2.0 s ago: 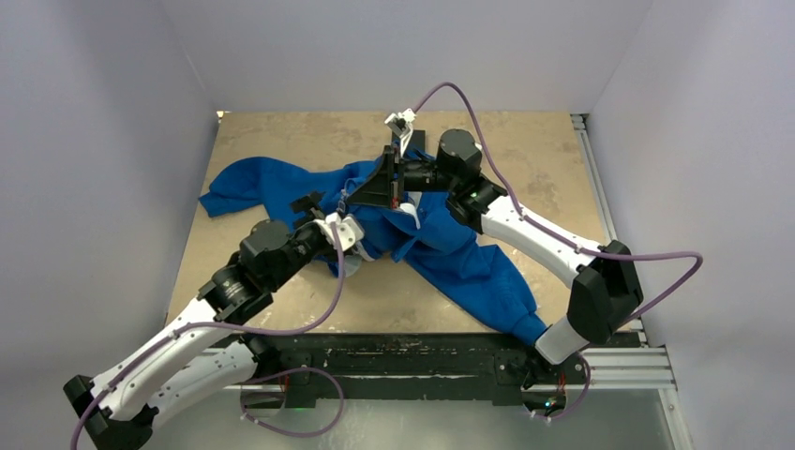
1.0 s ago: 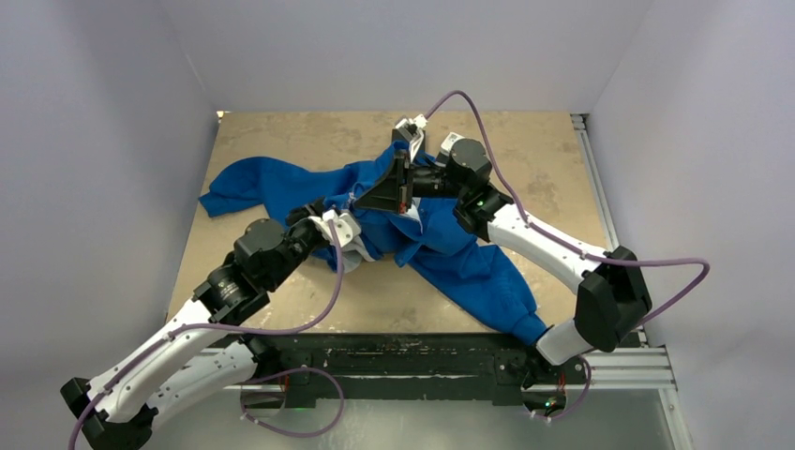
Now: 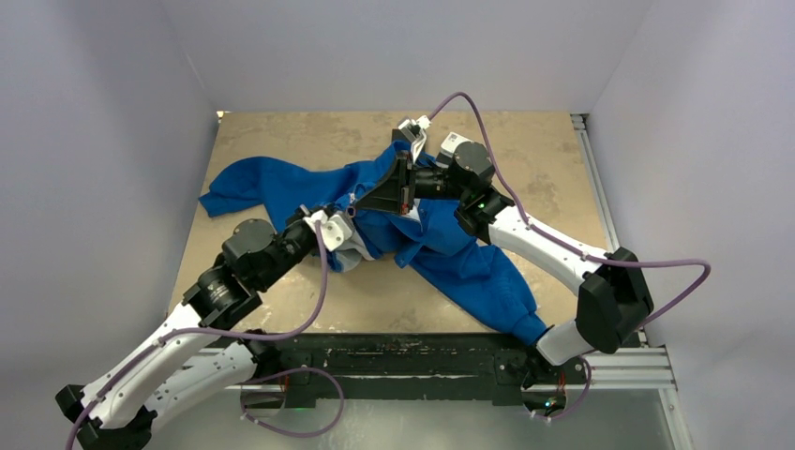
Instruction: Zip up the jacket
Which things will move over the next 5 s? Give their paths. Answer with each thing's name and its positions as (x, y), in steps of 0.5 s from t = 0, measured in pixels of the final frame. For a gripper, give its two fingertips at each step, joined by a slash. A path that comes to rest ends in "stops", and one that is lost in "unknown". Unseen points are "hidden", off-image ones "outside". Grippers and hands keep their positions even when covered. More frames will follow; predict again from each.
robot's left gripper: (336, 202)/(338, 205) (339, 218)/(340, 219) (332, 209)/(341, 227) (336, 199)/(353, 224) (338, 197)/(352, 219) (341, 201)/(353, 222) (340, 198)/(348, 212) (341, 203)/(350, 218) (335, 199)/(344, 214) (328, 189)/(339, 204) (323, 178)/(350, 217)

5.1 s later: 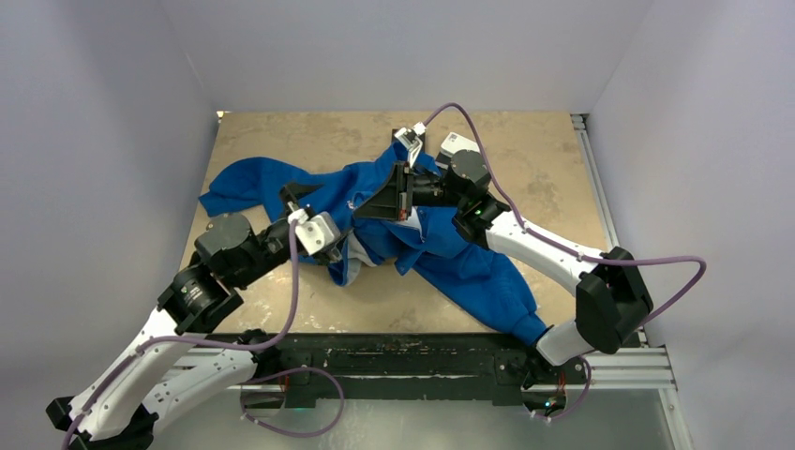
robot's left gripper: (327, 184)/(353, 225) (343, 208)/(354, 226) (343, 203)/(352, 216) (348, 211)/(349, 213) (348, 235)/(348, 237) (353, 251)/(353, 253) (354, 258)/(354, 259) (354, 258)/(354, 260) (351, 241)/(353, 260) (346, 238)/(351, 257) (346, 233)/(352, 252)
robot's right gripper: (353, 211)/(353, 211) (353, 211)/(353, 211) (352, 209)/(352, 208) (352, 209)/(352, 208) (355, 231)/(355, 231) (364, 248)/(365, 246) (366, 254)/(368, 251) (367, 259)/(367, 256) (366, 258)/(366, 258) (360, 246)/(360, 246) (355, 246)/(356, 246)

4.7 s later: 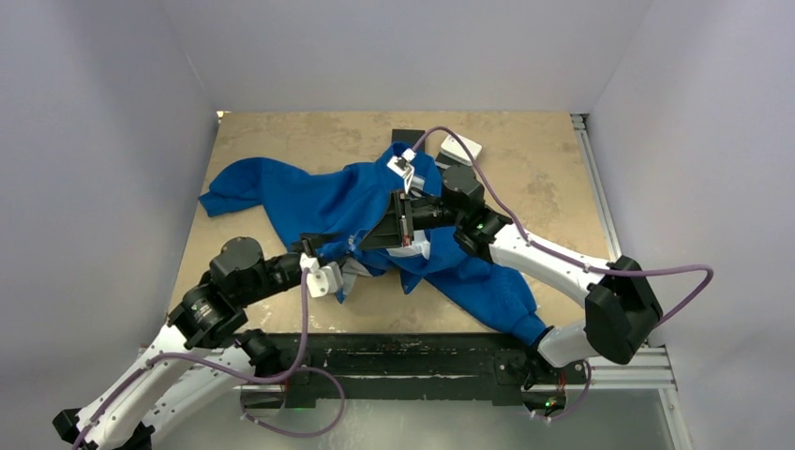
robot's left gripper: (345, 233)/(351, 253) (339, 231)/(345, 248) (332, 228)/(336, 239) (338, 244)/(338, 246) (346, 264)/(346, 266) stops
robot's right gripper: (358, 244)/(358, 244) (356, 246)/(356, 246) (351, 239)/(351, 239) (354, 241)/(354, 241) (359, 254)/(361, 250) (373, 251)/(371, 244) (371, 275)/(364, 278) (357, 268)/(355, 278) (362, 262)/(358, 271) stops

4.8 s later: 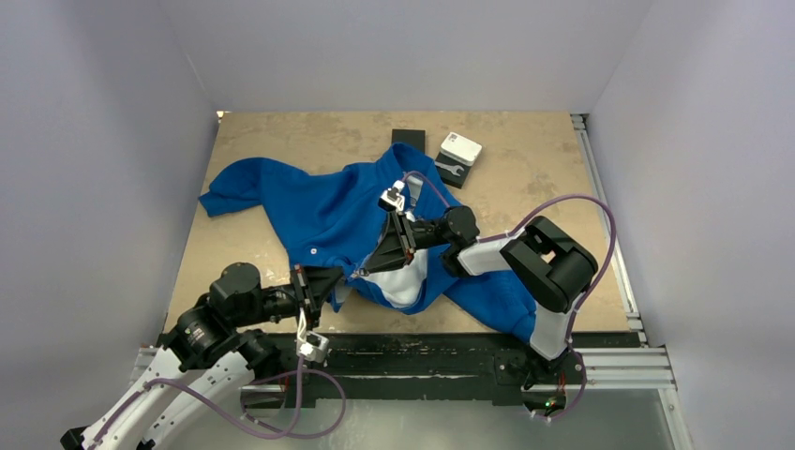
robot's left gripper: (344, 270)/(344, 271) (344, 270)/(344, 271) (345, 270)/(345, 271) (347, 267)/(347, 269) (350, 270)/(350, 271) (353, 255)/(352, 278) (353, 265)/(353, 269) (354, 271)/(353, 272) (351, 276)/(351, 277) (348, 284)/(348, 285) (345, 292)/(344, 293)
robot's right gripper: (364, 265)/(362, 269) (364, 267)/(363, 268) (370, 258)/(370, 258) (363, 252)/(363, 251) (359, 246)/(359, 246) (359, 247)/(360, 247) (359, 248)/(359, 248) (361, 252)/(362, 251) (364, 253)/(364, 252) (361, 254)/(361, 254) (365, 238)/(367, 236)

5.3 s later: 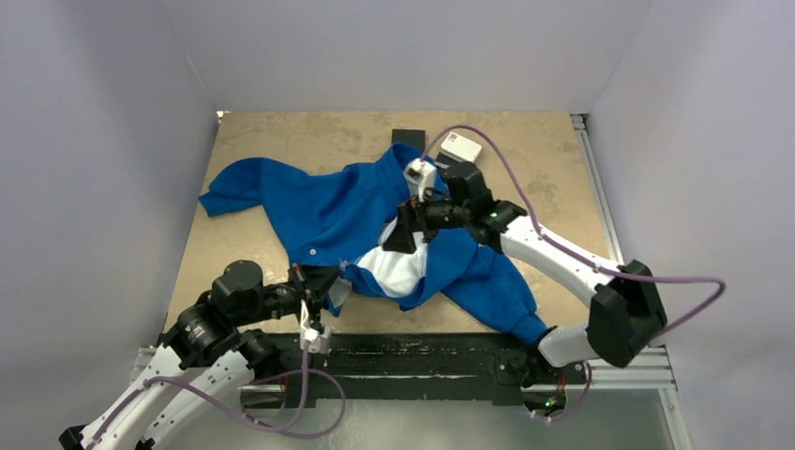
robot's left gripper: (341, 269)/(341, 271) (330, 283)/(330, 284) (334, 289)/(334, 291) (339, 292)/(339, 293) stops
robot's right gripper: (384, 244)/(403, 228) (414, 232)/(435, 226) (419, 190)/(421, 189) (386, 203)/(406, 188) (363, 240)/(366, 222) (351, 270)/(349, 255) (355, 291)/(347, 283) (348, 283)/(346, 290) (353, 266)/(348, 269) (359, 271)/(351, 269) (350, 281)/(344, 278)

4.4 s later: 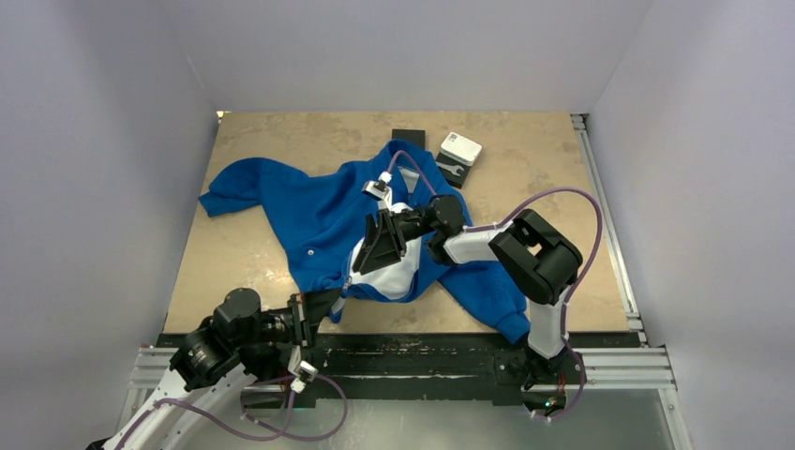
robot's left gripper: (342, 291)/(342, 291) (342, 290)/(342, 290) (342, 290)/(341, 290) (340, 286)/(340, 286) (338, 283)/(338, 283) (337, 284)/(337, 285) (341, 278)/(338, 284) (342, 278)/(340, 281) (335, 275)/(332, 277) (341, 277)/(340, 277) (341, 280)/(340, 281)
robot's right gripper: (359, 271)/(352, 269) (350, 281)/(344, 278) (345, 280)/(345, 279) (341, 269)/(341, 269) (337, 263)/(338, 263) stops

